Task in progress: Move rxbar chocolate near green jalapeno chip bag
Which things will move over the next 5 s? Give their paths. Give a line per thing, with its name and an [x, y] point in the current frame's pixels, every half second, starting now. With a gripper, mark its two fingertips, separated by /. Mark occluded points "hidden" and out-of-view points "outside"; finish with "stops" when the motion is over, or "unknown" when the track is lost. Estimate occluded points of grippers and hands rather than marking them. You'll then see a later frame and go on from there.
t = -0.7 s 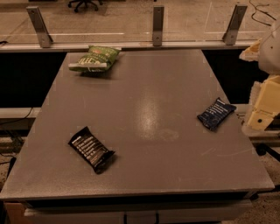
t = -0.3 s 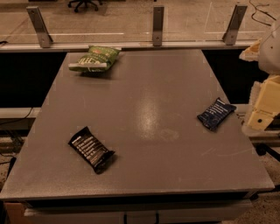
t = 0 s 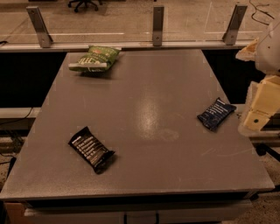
black chocolate rxbar: [91, 150] [91, 150] [91, 150] [91, 150] [91, 150] [91, 150] [91, 150] [92, 150] [93, 151] [97, 145] [106, 124]
robot gripper with yellow fingers: [245, 132]/[237, 56] [201, 146]/[194, 69] [169, 155]/[164, 76] [141, 162]/[141, 82] [108, 170]/[117, 91] [81, 177]/[99, 103] [70, 183]/[95, 114] [75, 173]/[94, 124] [79, 163]/[93, 134] [84, 150]/[94, 135] [97, 122]/[104, 112]

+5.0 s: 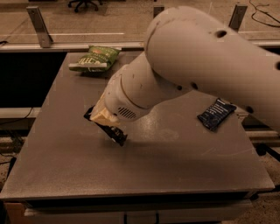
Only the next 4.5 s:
black chocolate rxbar: [106, 124] [105, 122] [105, 113] [108, 100] [115, 87] [114, 83] stops
robot gripper with yellow fingers: [97, 122]/[104, 112] [95, 120]/[102, 111] [96, 111]/[103, 102] [99, 98]/[106, 90] [106, 85]/[112, 79] [105, 81]/[111, 74] [103, 83]/[113, 70] [103, 89]/[116, 62] [106, 98]/[119, 46] [117, 94]/[129, 42]

